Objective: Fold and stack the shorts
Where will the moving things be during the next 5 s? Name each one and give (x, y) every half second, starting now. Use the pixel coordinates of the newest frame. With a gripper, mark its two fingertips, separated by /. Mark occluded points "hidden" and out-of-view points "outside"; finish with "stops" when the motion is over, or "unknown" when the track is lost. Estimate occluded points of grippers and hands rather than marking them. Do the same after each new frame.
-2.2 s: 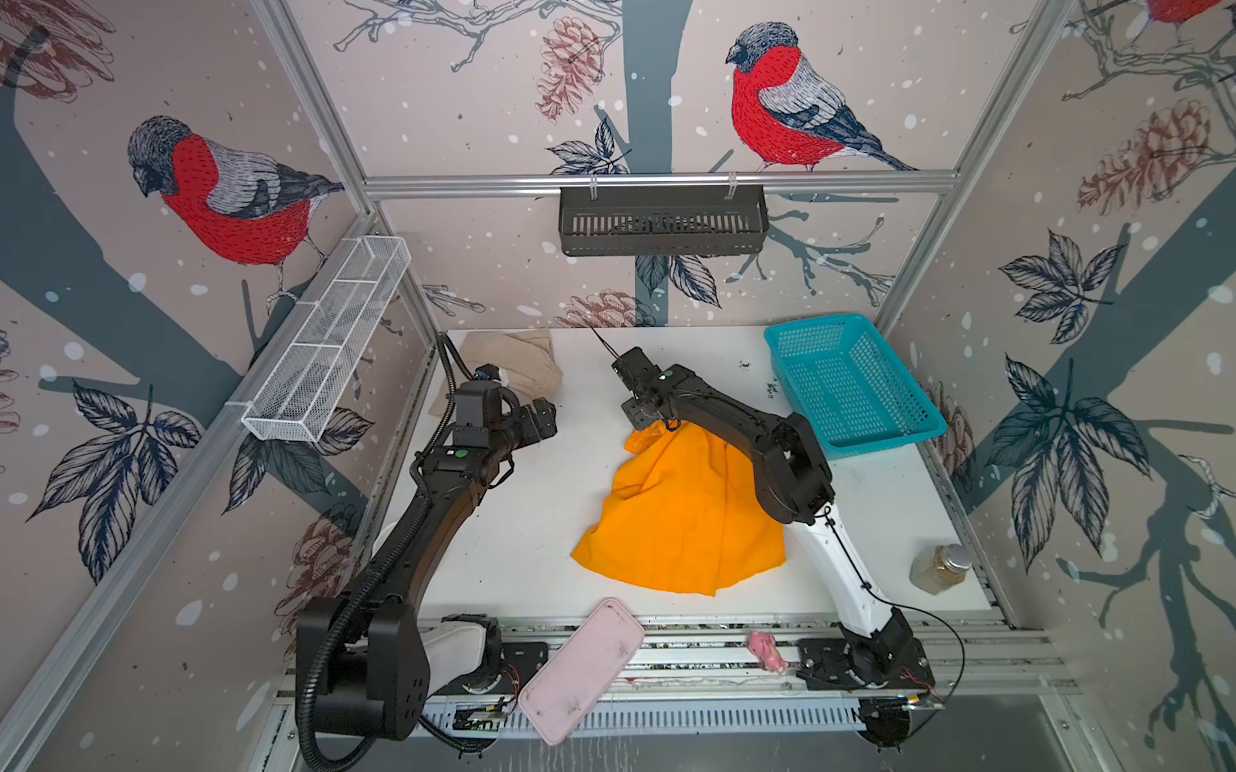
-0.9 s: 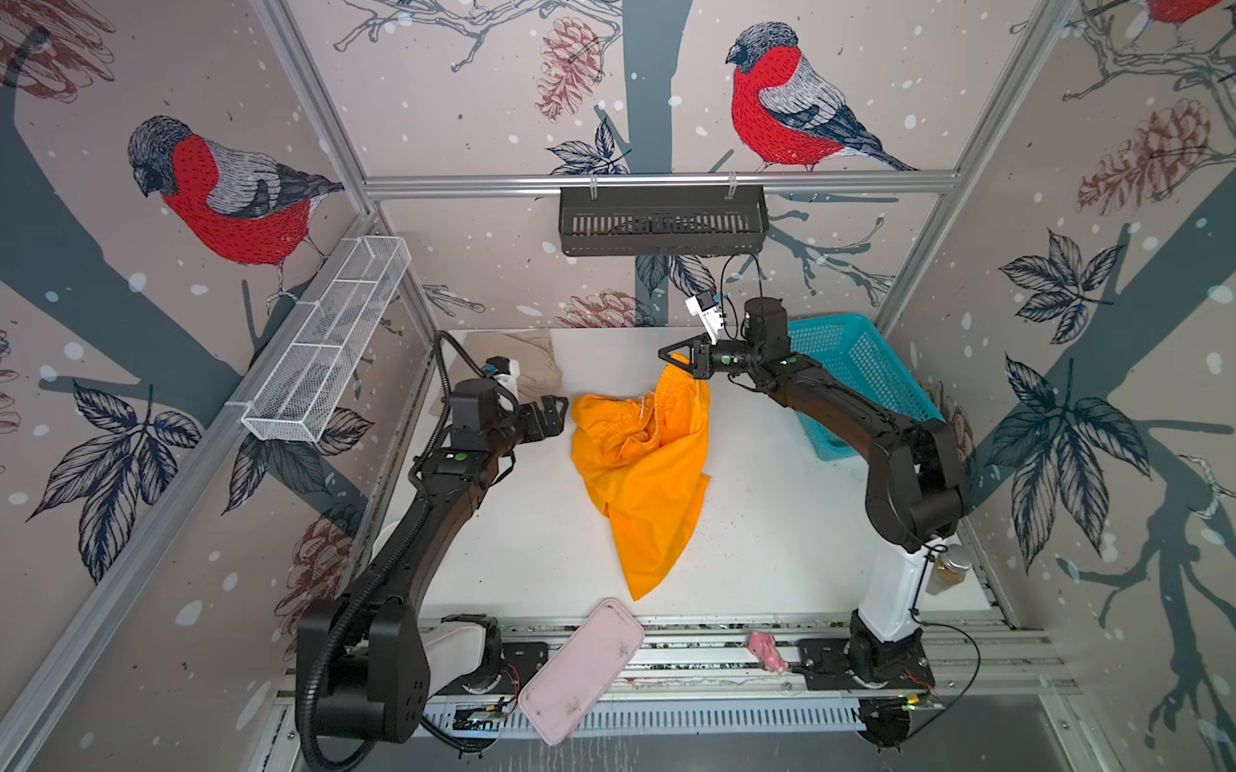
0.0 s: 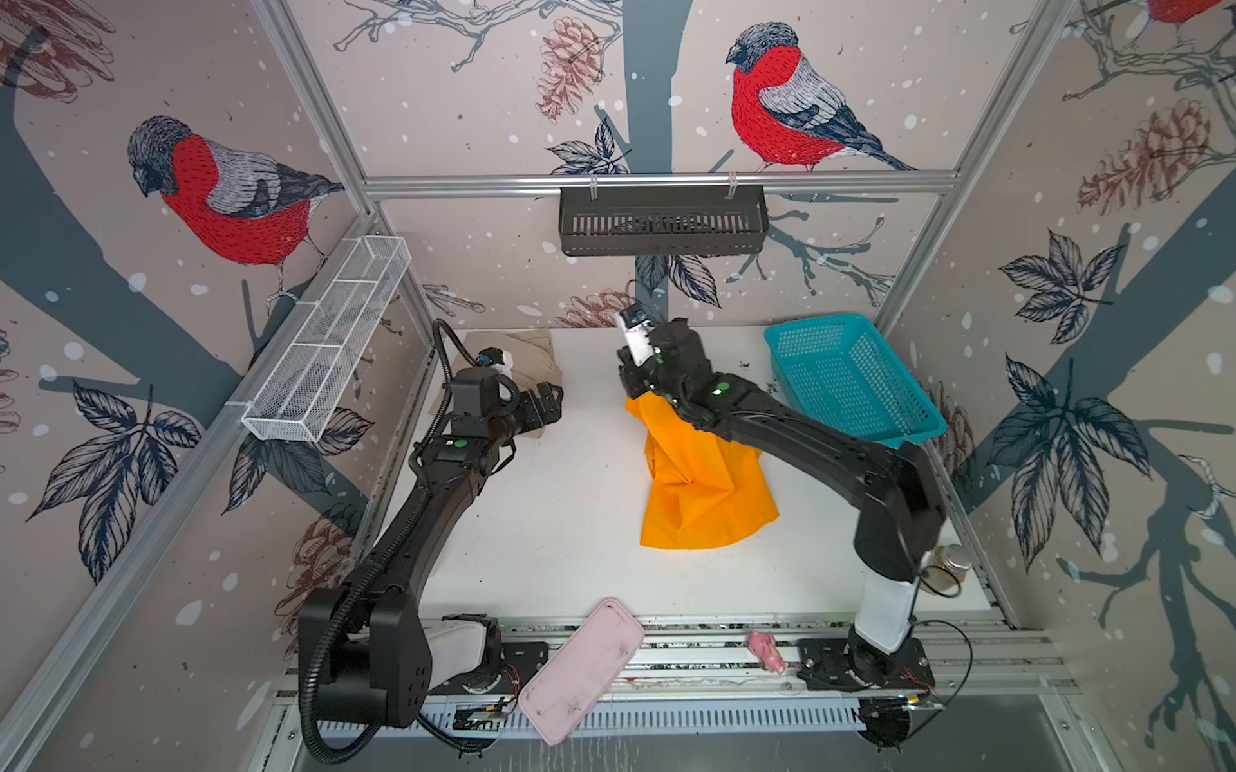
orange shorts: (701, 477) (684, 465) (684, 459) (684, 456) (660, 445) (661, 448) (668, 456) (662, 475) stops
robot's left gripper: (521, 403)/(561, 391) (552, 451)/(581, 433) (557, 475)/(582, 450) (579, 463)/(592, 450) (564, 390)/(566, 389) (644, 408)/(646, 410) (640, 483)/(642, 484) (619, 490)/(622, 492) (604, 481)/(606, 482) (581, 411)/(583, 412) (586, 387)/(588, 389)
robot's right gripper: (617, 354)/(621, 352) (622, 362)/(650, 344) (668, 415)/(697, 401) (685, 390)/(715, 377) (683, 385)/(710, 368) (702, 422)/(731, 405) (706, 399)/(739, 388) (640, 402)/(673, 386) (661, 425)/(685, 416) (697, 386)/(698, 386) (725, 420)/(755, 413)

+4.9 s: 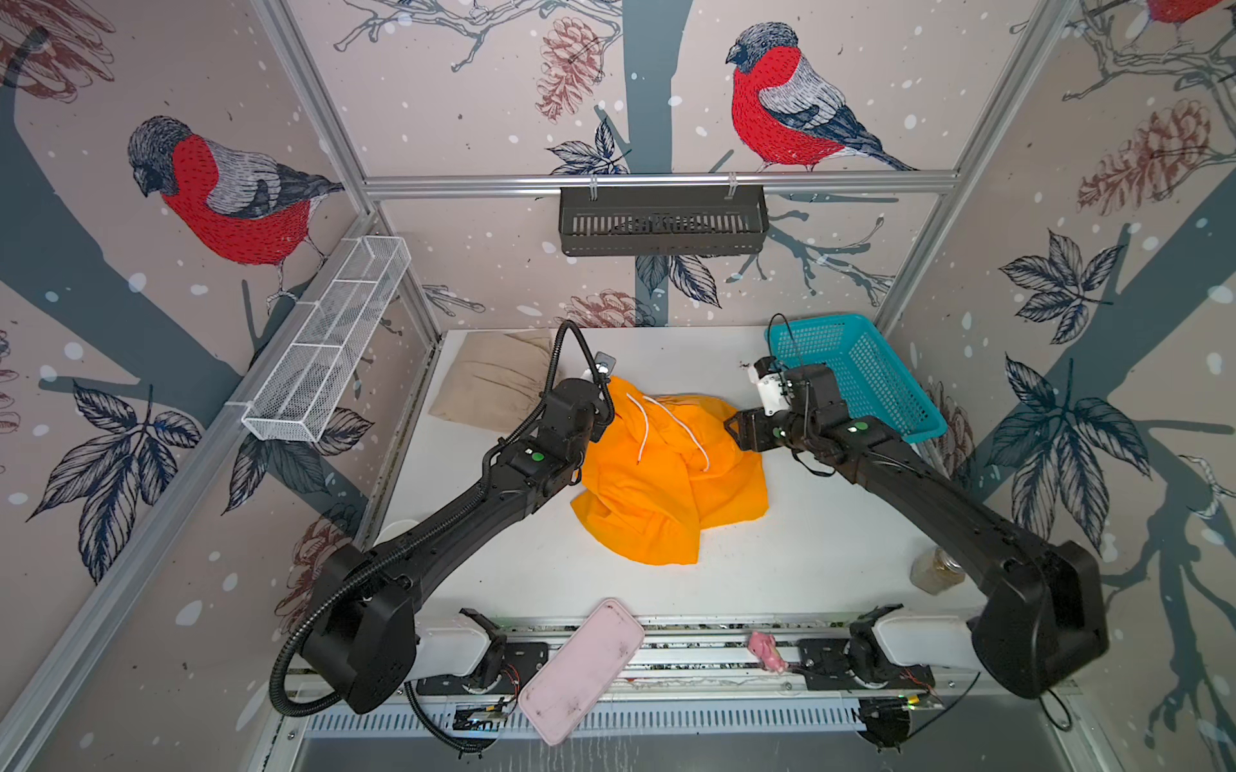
orange shorts: (668, 473) (667, 473) (654, 467) (655, 428) (668, 448) (671, 453) (674, 457) (672, 452) (663, 454) stops
robot's left gripper: (584, 385)/(587, 386) (587, 378)/(589, 379) (581, 377)/(584, 378) (601, 316)/(604, 317) (582, 410)/(585, 411) (580, 456)/(582, 457) (578, 456)/(580, 457) (575, 447)/(578, 447) (564, 440)/(567, 440) (562, 454)/(565, 455) (562, 453)/(564, 454)
robot's right gripper: (723, 424)/(752, 418) (687, 454)/(715, 438) (673, 417)/(680, 413) (673, 453)/(698, 437) (711, 402)/(745, 389) (662, 389)/(688, 372) (652, 403)/(673, 385) (658, 384)/(658, 384) (679, 426)/(685, 421) (676, 421)/(701, 403) (669, 435)/(691, 418)

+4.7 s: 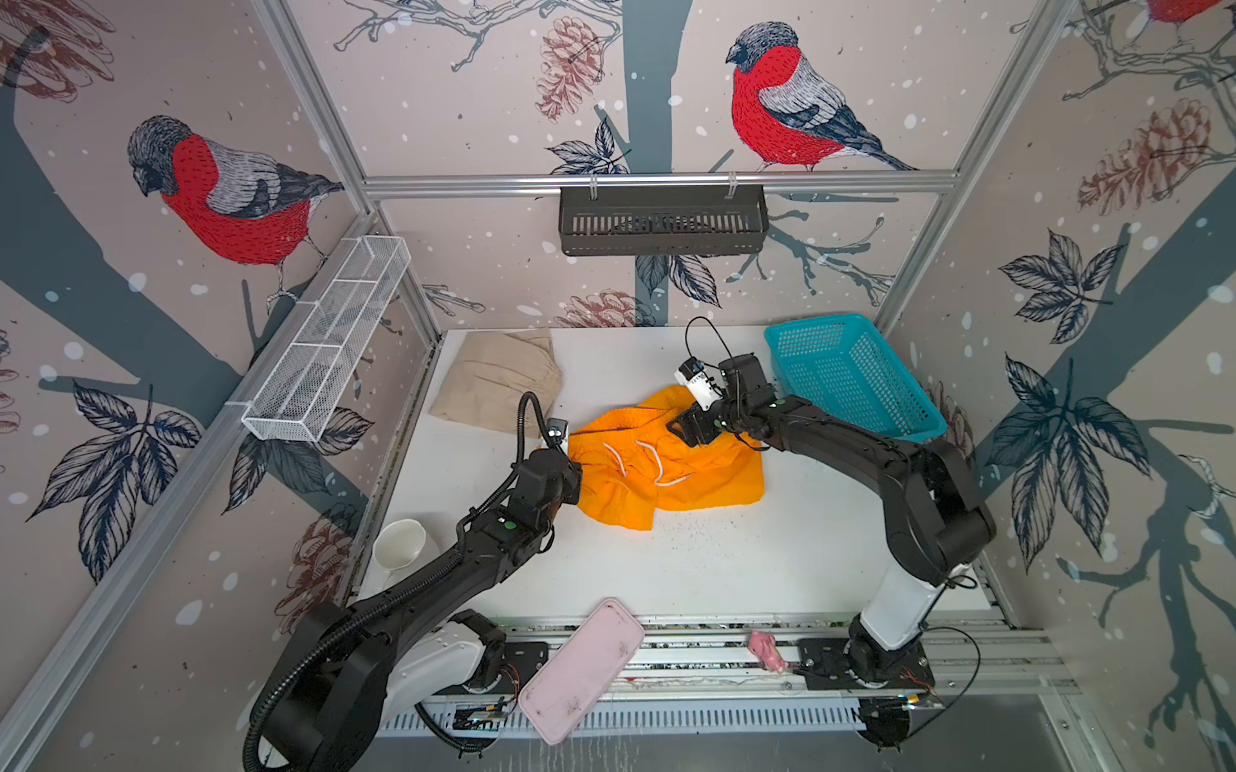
orange shorts: (662, 459) (658, 462) (655, 463) (656, 433) (672, 425) (660, 448) (639, 455) (614, 447) stops
robot's left gripper: (562, 454)/(565, 455) (562, 450)/(564, 451) (568, 426)/(570, 427) (556, 308)/(559, 308) (539, 311)/(543, 312) (530, 330)/(534, 331) (538, 334)/(541, 335) (523, 310)/(545, 313) (530, 345)/(573, 345) (586, 483)/(628, 486) (621, 519)/(644, 521)
robot's right gripper: (667, 426)/(691, 407) (668, 430)/(688, 416) (664, 421)/(665, 420) (709, 345)/(711, 343) (773, 348)/(775, 347) (752, 343)/(754, 342) (717, 344)/(718, 343) (670, 330)/(693, 315) (686, 365)/(718, 356) (738, 462)/(774, 462) (744, 466)/(744, 466)

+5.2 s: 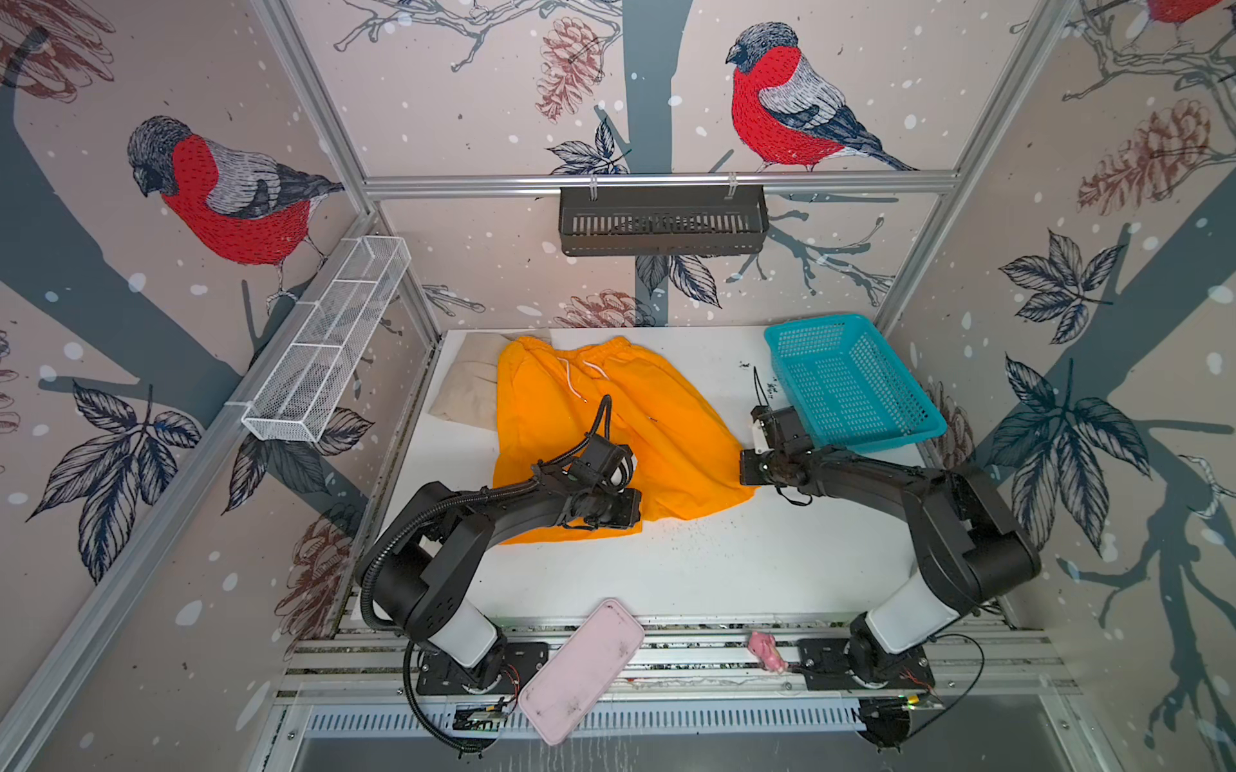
orange shorts: (605, 444) (622, 433) (624, 430) (633, 419) (643, 415) (669, 419) (681, 425) (682, 427) (679, 418) (673, 428) (668, 430)
robot's left gripper: (639, 518)/(640, 518) (703, 481)/(711, 482) (579, 381)/(627, 377) (471, 371)/(517, 356) (468, 373)/(512, 359) (504, 406)/(543, 393) (520, 403)/(555, 389) (540, 407)/(550, 403) (529, 395)/(531, 394) (517, 406)/(519, 405) (500, 403)/(502, 403)
robot's right gripper: (743, 462)/(744, 462) (731, 389)/(747, 389) (684, 412)/(715, 401) (569, 538)/(596, 504) (579, 527)/(581, 524) (664, 550)/(687, 534) (704, 536)/(737, 538) (696, 555)/(724, 559) (720, 528)/(721, 528) (741, 539)/(741, 539) (762, 503)/(763, 503)

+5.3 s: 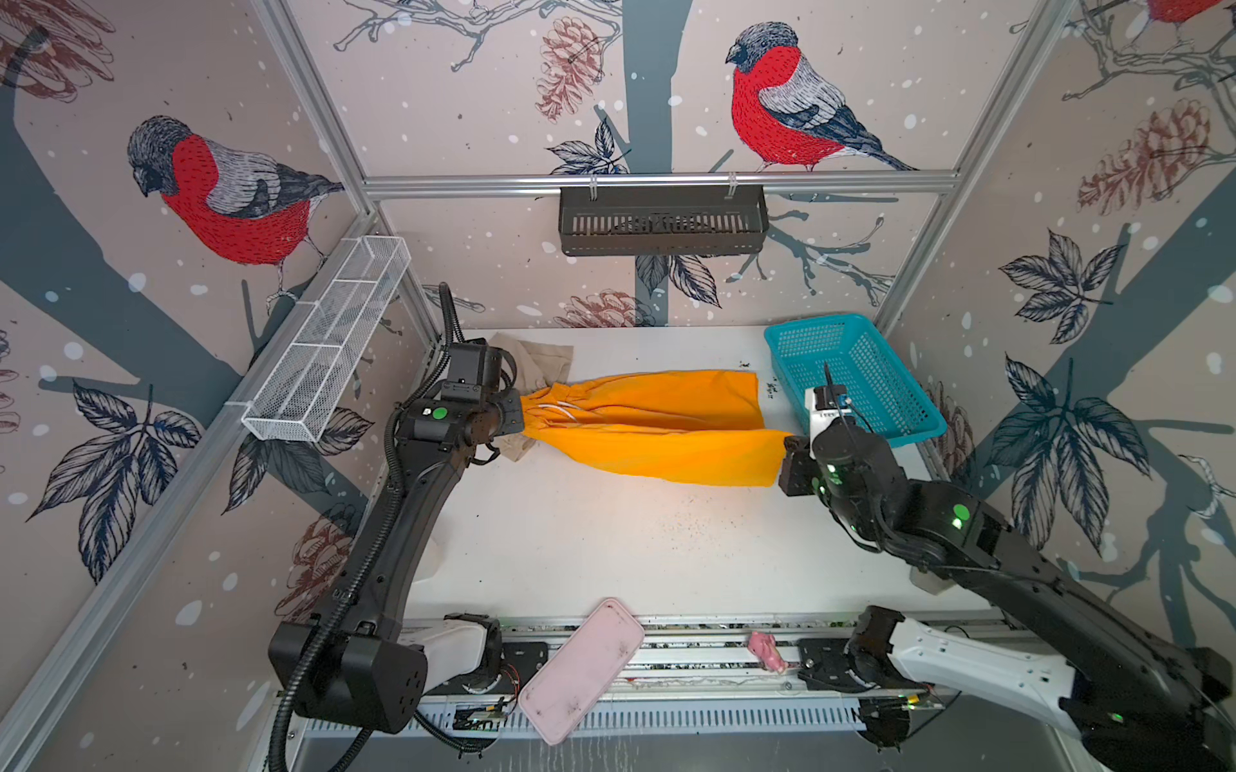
orange shorts: (666, 427) (668, 436) (688, 440) (677, 433) (670, 428) (667, 426) (665, 428) (683, 447) (689, 450) stops
robot's left gripper: (498, 410)/(500, 410) (506, 423)/(508, 422) (520, 426)/(522, 426) (544, 375)/(546, 375) (517, 376)/(558, 380) (507, 377)/(552, 368) (507, 389)/(551, 377) (517, 420)/(560, 408) (540, 439)/(577, 427) (569, 443)/(595, 435) (596, 432)/(597, 432)
robot's right gripper: (778, 446)/(778, 446) (781, 467)/(781, 467) (816, 415)/(816, 415) (793, 374)/(794, 374) (756, 378)/(787, 378) (699, 423)/(735, 413) (641, 472)/(662, 459) (699, 507)/(708, 504) (661, 472)/(683, 461) (674, 472)/(696, 463) (687, 471)/(706, 465)

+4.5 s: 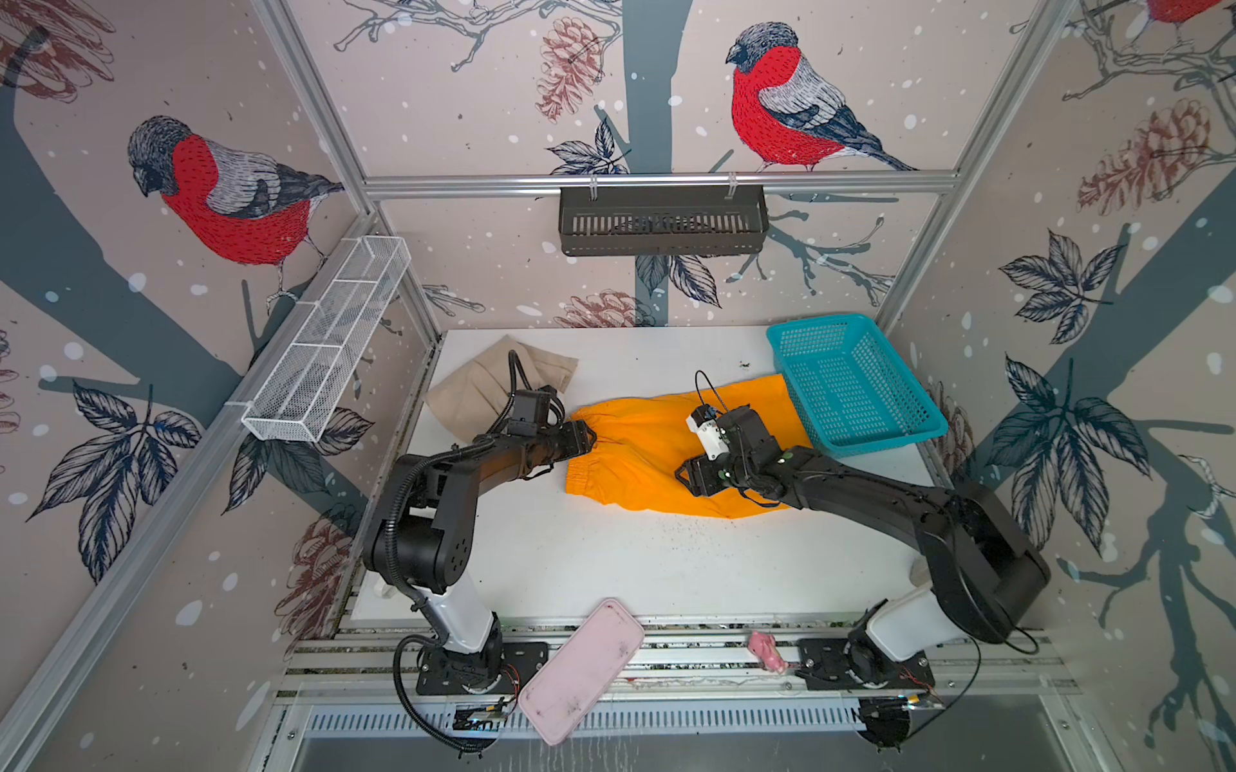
orange shorts: (689, 450) (695, 451) (703, 461) (705, 463) (708, 463) (710, 463) (710, 463) (709, 463) (702, 462) stops
robot's left gripper: (572, 444)/(596, 436) (598, 432)/(599, 431) (603, 473)/(605, 473) (541, 466)/(581, 452) (546, 494)/(559, 484) (577, 495)/(582, 492) (587, 483)/(588, 482) (584, 479)/(585, 479) (569, 480)/(570, 479) (546, 467)/(574, 454) (575, 473)/(595, 465)
robot's right gripper: (675, 473)/(697, 464) (686, 471)/(706, 465) (678, 461)/(700, 454) (631, 456)/(661, 440) (577, 475)/(612, 452) (583, 474)/(605, 458) (593, 460)/(594, 460) (595, 464)/(596, 463) (572, 472)/(601, 455) (606, 483)/(629, 469) (633, 477)/(656, 467)

